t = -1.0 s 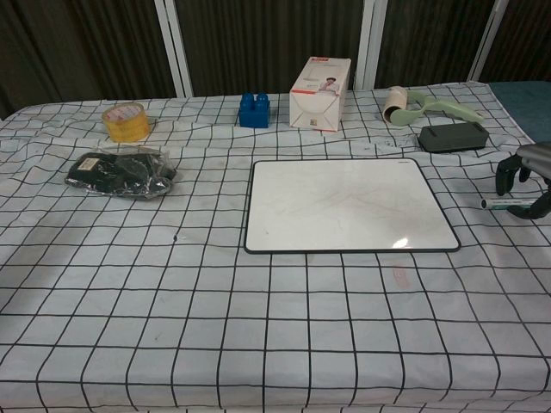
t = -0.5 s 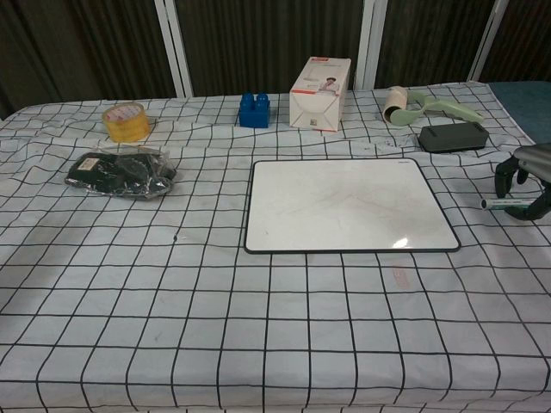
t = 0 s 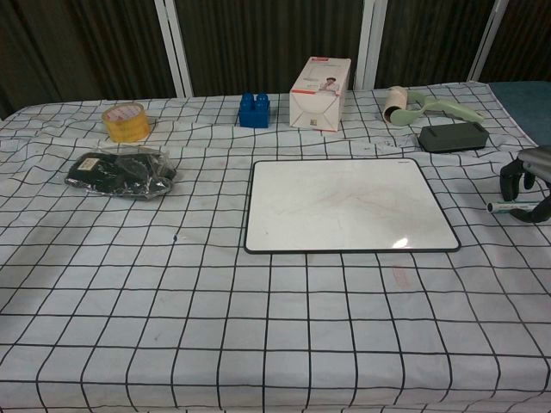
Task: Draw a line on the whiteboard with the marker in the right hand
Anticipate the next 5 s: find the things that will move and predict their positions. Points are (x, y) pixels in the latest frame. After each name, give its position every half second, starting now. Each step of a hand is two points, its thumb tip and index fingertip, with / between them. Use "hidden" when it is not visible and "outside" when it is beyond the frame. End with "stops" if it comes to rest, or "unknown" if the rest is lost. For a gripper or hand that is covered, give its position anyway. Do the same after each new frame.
green and white marker: (525, 206) (524, 206) (498, 177) (426, 116) (354, 139) (343, 160) (355, 175) (391, 186) (391, 162) (372, 172) (367, 181)
right robot hand: (511, 211)/(508, 200) (511, 211)/(509, 200) (485, 174)/(487, 165) (423, 102)/(427, 97) (348, 124)/(352, 117) (335, 145)/(340, 139) (345, 161)/(350, 154) (378, 172)/(382, 164) (378, 148)/(382, 141) (358, 160)/(362, 152) (353, 169)/(357, 161)

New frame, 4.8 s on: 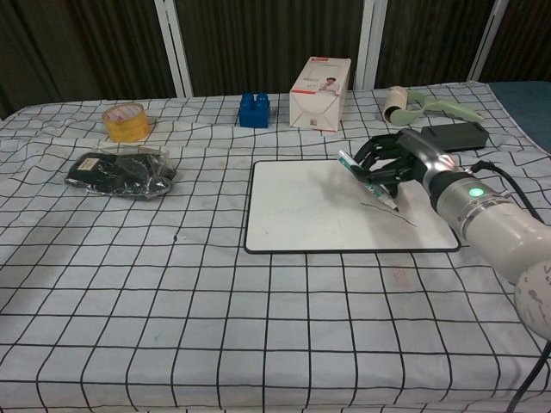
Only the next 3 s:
green and white marker: (368, 181) (367, 182) (364, 185) (377, 181) (396, 143) (458, 142) (519, 178)
right robot hand: (353, 169)/(357, 161) (352, 169)/(356, 162) (350, 173)/(354, 165) (362, 169)/(366, 162) (379, 136)/(383, 127) (444, 142)/(444, 131) (506, 184)/(504, 171)

